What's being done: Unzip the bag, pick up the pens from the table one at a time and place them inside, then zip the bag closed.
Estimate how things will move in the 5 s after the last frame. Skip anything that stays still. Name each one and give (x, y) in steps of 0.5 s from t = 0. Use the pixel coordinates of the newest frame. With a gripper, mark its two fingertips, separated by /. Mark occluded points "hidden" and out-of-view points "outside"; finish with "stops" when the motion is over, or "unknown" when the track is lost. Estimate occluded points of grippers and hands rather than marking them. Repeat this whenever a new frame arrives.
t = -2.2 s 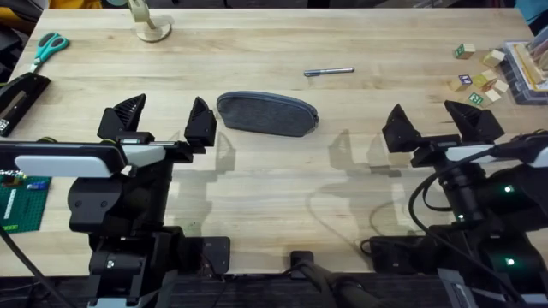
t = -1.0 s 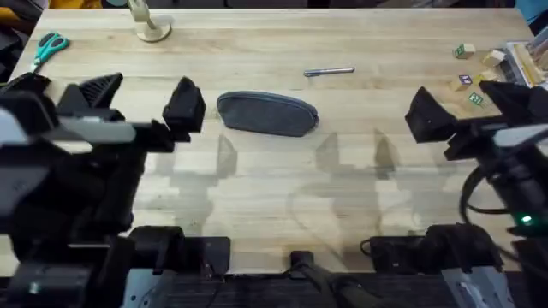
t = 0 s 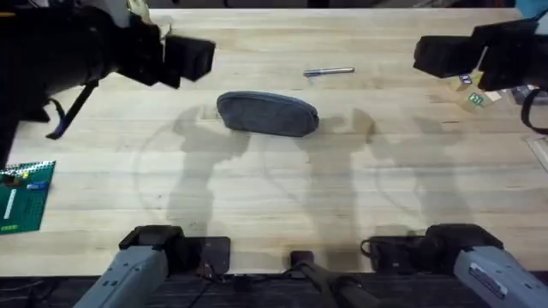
robot's left gripper: (143, 19)/(201, 43) (164, 31)/(202, 72) (191, 60)/(208, 100) (211, 74)/(222, 109) (223, 79)/(233, 112) (224, 79)/(234, 112) (225, 84)/(234, 116) (234, 101)/(234, 102) stops
robot's right gripper: (421, 43)/(477, 36) (419, 44)/(474, 37) (419, 44)/(474, 37) (419, 44)/(474, 37) (419, 44)/(474, 37) (419, 44)/(473, 37) (419, 44)/(473, 37) (419, 44)/(473, 37) (414, 48)/(463, 51) (370, 90)/(404, 95) (340, 115)/(368, 102)

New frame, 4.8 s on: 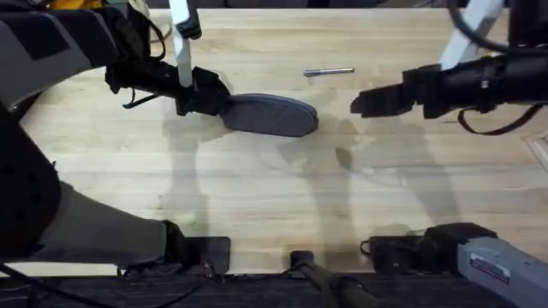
gray zippered pencil bag: (268, 115) (268, 115) (268, 115) (268, 115) (269, 113) (269, 112) (271, 110) (272, 106) (261, 97) (246, 104) (251, 122)
robot's right gripper: (352, 105)/(382, 98) (332, 121)/(357, 109) (313, 122)/(335, 109) (303, 129)/(322, 116) (309, 121)/(315, 117) (311, 117)/(311, 117) (318, 102)/(318, 102) (321, 92)/(321, 92) (289, 67)/(289, 67) (231, 76)/(231, 76) (235, 73)/(236, 72)

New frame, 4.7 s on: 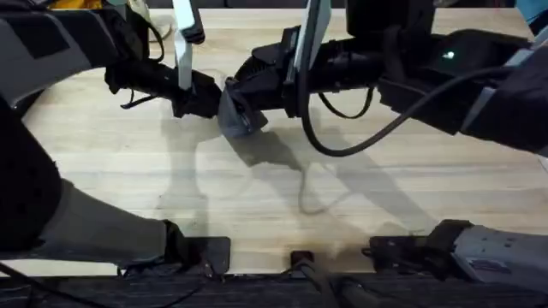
gray zippered pencil bag: (240, 109) (259, 131) (266, 139) stops
robot's right gripper: (226, 83)/(226, 83) (240, 65)/(260, 27) (272, 22)/outside (292, 58)/(322, 33) (326, 130)/(357, 106) (331, 158)/(362, 139) (317, 164)/(346, 145) (308, 168)/(335, 150) (300, 170)/(313, 160) (302, 164)/(308, 159) (306, 158)/(306, 158)

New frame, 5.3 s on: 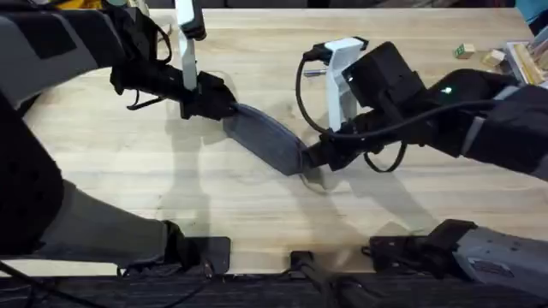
robot's right gripper: (306, 157)/(306, 157) (302, 134)/(302, 134) (295, 119)/(295, 119) (285, 121)/(317, 96) (296, 125)/(329, 97) (310, 128)/(343, 107) (334, 133)/(353, 82) (328, 159)/(334, 105) (318, 167)/(319, 122) (317, 159)/(316, 118) (313, 161)/(310, 122)

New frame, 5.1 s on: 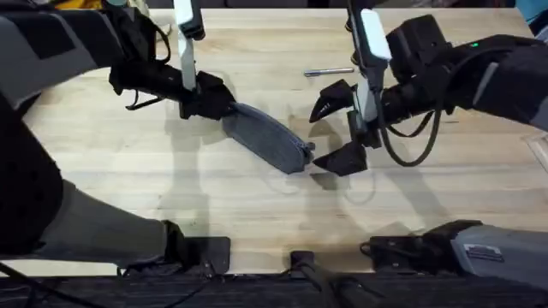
robot's right gripper: (313, 161)/(310, 122) (312, 160)/(309, 129) (309, 155)/(307, 131) (307, 150)/(306, 138) (307, 144)/(307, 144) (308, 137)/(308, 137) (321, 151)/(322, 101) (326, 147)/(328, 102) (320, 158)/(318, 115) (313, 162)/(307, 122) (307, 163)/(300, 124)

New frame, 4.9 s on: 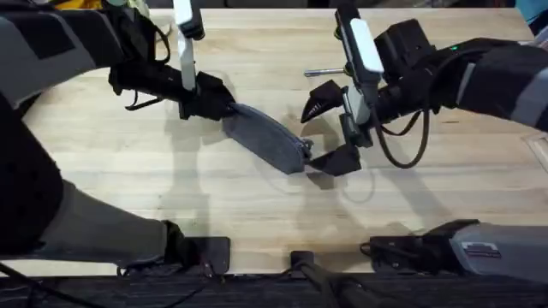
robot's right gripper: (308, 163)/(301, 123) (305, 160)/(299, 132) (304, 155)/(300, 137) (302, 145)/(302, 145) (303, 140)/(303, 140) (288, 133)/(288, 133) (271, 122)/(271, 122) (243, 103)/(243, 103) (230, 96)/(230, 96) (234, 107)/(233, 66) (259, 101)/(261, 50)

